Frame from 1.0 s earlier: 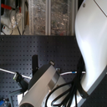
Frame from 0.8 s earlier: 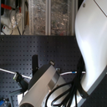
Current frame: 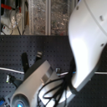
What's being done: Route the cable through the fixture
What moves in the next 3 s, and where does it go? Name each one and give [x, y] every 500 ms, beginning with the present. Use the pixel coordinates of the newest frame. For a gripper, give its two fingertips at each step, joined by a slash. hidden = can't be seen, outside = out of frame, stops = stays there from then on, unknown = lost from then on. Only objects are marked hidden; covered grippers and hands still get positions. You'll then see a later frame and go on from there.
white cable: [53, 76] [53, 75] [53, 74] [53, 74] stops
robot gripper: [39, 76]/[39, 78] [35, 75]/[35, 77] [29, 72]/[28, 74] [28, 70]/[28, 72] [29, 69]/[29, 71] [31, 69]/[31, 71] [33, 69]/[32, 71]

